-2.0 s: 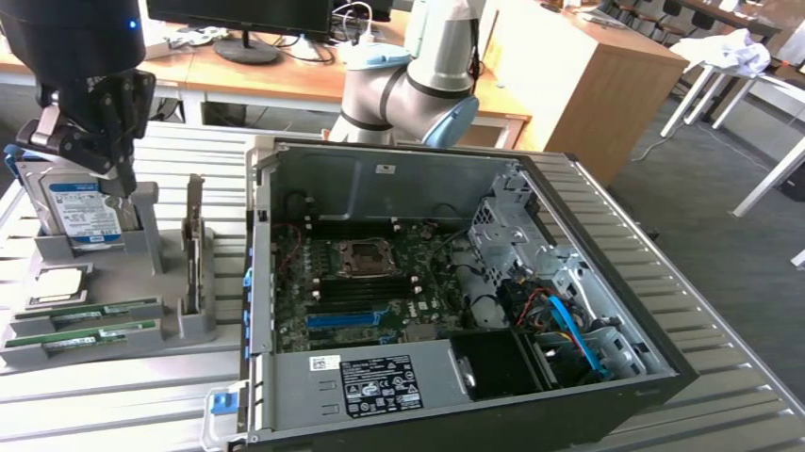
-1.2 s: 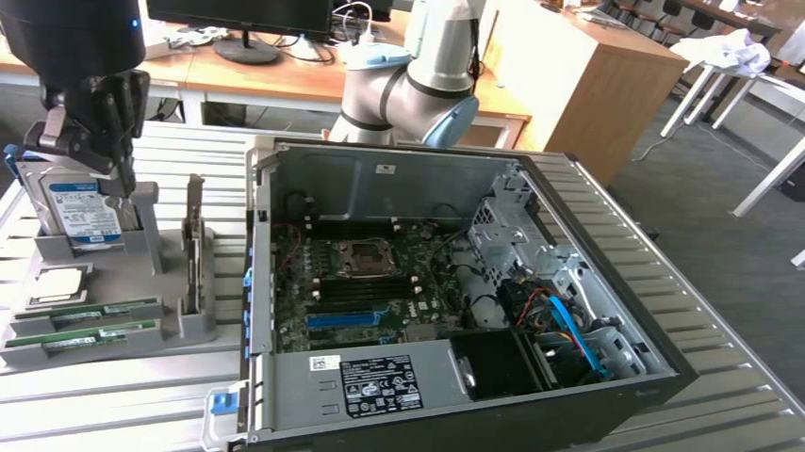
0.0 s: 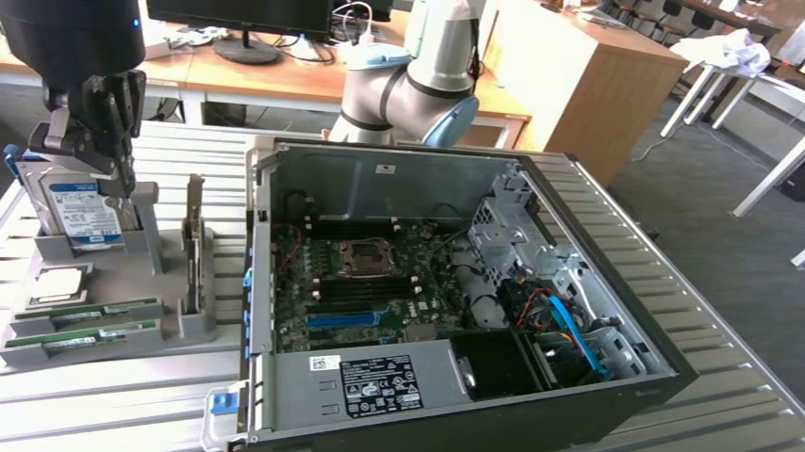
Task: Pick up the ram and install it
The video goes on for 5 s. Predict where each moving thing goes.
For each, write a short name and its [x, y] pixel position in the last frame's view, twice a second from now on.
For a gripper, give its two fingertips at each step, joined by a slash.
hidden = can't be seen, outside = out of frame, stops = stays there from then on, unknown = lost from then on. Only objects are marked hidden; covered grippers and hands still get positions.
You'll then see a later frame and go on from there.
gripper: [118, 193]/[118, 193] [119, 192]/[117, 194] [124, 184]/[112, 202] [124, 184]/[112, 202] [123, 184]/[111, 203] [121, 185]/[108, 204] [117, 187]/[104, 205] [113, 189]/[100, 207] [110, 190]/[97, 209] stops

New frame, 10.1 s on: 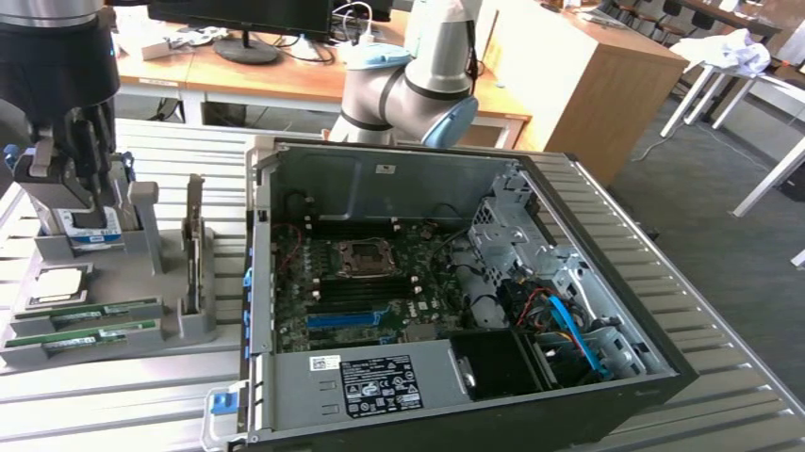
gripper: [101, 206]/[93, 225] [101, 207]/[93, 226] [102, 208]/[94, 228] [102, 210]/[94, 229] [102, 211]/[95, 231] [103, 213]/[95, 232] [103, 215]/[96, 234] [104, 217]/[96, 237] [105, 220]/[97, 239] stops

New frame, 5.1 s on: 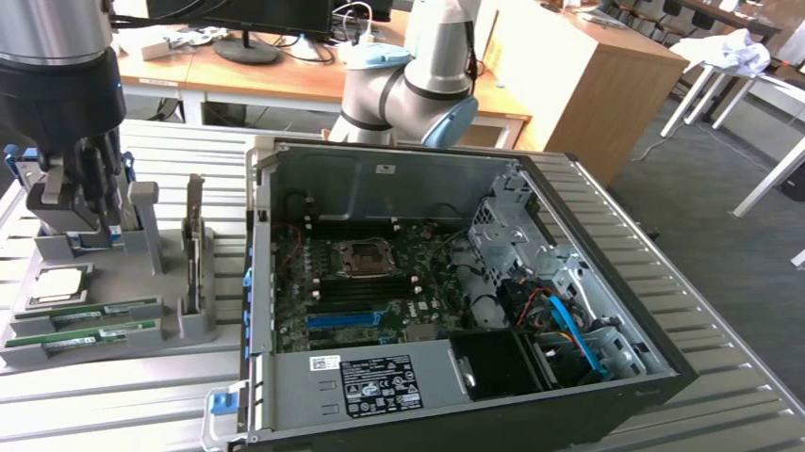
gripper: [106, 226]/[99, 245] [107, 228]/[99, 248] [107, 230]/[100, 250] [108, 233]/[101, 252] [109, 235]/[102, 255] [109, 237]/[102, 257] [110, 240]/[103, 259] [111, 242]/[104, 262] [111, 244]/[104, 264] stops

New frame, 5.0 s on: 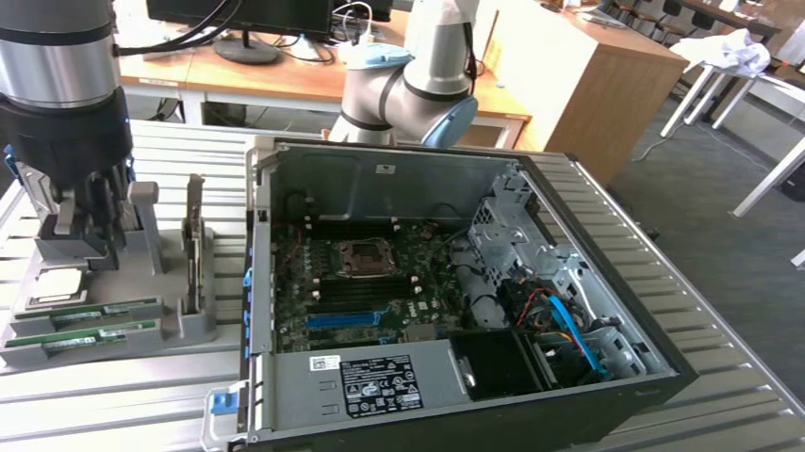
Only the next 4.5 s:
gripper: [112, 249]/[106, 268] [113, 251]/[106, 270] [113, 253]/[107, 272] [114, 255]/[107, 274] [115, 257]/[108, 276] [115, 259]/[109, 278] [116, 261]/[109, 280] [116, 263]/[110, 283] stops

